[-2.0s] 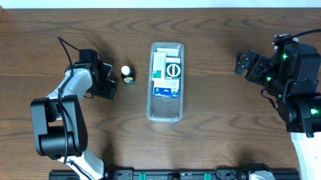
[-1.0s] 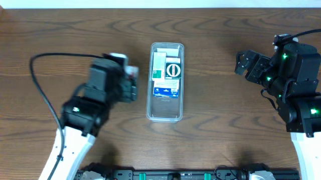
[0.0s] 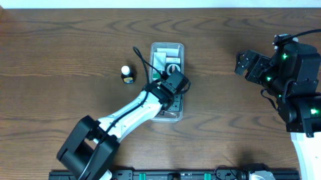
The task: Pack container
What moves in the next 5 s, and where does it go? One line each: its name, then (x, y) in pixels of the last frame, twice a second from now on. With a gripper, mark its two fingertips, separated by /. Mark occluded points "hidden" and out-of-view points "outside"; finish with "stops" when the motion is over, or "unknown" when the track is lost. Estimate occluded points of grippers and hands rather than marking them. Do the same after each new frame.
dark bottle with white cap: (127, 75) (127, 75) (127, 75) (127, 75) (127, 75) (127, 75) (127, 75) (126, 79) (139, 85) (170, 105) hidden
left gripper: (160, 105)/(178, 107) (162, 105)/(179, 108) (163, 105)/(182, 107) (154, 97)/(173, 99) (138, 86)/(154, 87) (123, 74)/(136, 74) (121, 72)/(131, 73) (120, 75)/(130, 75) (132, 81)/(141, 86) (164, 102)/(172, 110) (168, 112)/(176, 119)

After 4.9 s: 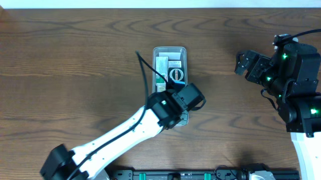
left gripper: (168, 112)/(176, 118) (168, 114)/(176, 120) (153, 91)/(169, 102) (101, 72)/(132, 80) (60, 72)/(103, 75) (28, 91)/(72, 80) (47, 109)/(79, 94) (64, 113)/(92, 100) (68, 114)/(95, 101) stops

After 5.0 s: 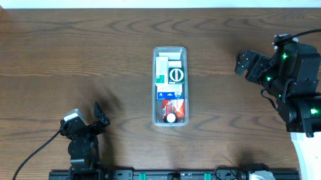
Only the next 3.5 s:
right gripper: (238, 55)/(268, 66) (252, 75)/(291, 75) (248, 87)/(285, 85) (239, 95)/(274, 92) (232, 99)/(263, 96) (230, 100)/(261, 98) stops

